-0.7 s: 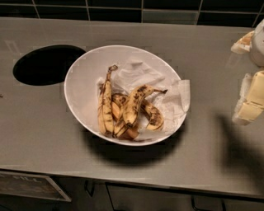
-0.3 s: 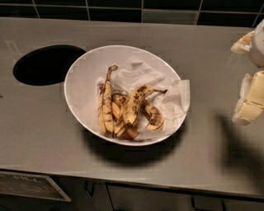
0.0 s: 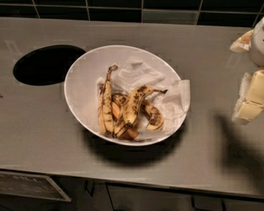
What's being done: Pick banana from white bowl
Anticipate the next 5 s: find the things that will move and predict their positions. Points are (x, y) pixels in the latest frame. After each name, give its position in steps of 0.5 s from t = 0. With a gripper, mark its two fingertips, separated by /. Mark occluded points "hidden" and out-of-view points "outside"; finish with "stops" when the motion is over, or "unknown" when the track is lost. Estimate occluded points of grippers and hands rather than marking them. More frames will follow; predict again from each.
robot gripper: (231, 49)/(236, 122) (202, 52)/(219, 121) (174, 55)/(201, 120) (169, 54)/(199, 119) (159, 52)/(194, 117) (151, 52)/(190, 117) (147, 51)/(187, 116) (141, 53)/(183, 114) (135, 59)/(178, 112) (129, 65)/(172, 111) (126, 71)/(165, 111)

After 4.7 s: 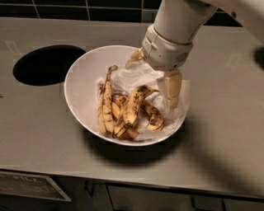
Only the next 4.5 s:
spotted ripe banana: (137, 102) (137, 102) (137, 102) (137, 102) (137, 102) (137, 102) (136, 102) (134, 102) (131, 100) (130, 98)
robot gripper: (127, 67)/(170, 110) (125, 73)/(163, 111) (123, 79)/(156, 113) (122, 83)/(152, 114) (120, 84)/(151, 115) (119, 85)/(151, 115) (123, 90)/(146, 113) (127, 95)/(141, 109) (126, 92)/(140, 107) (125, 89)/(139, 105)

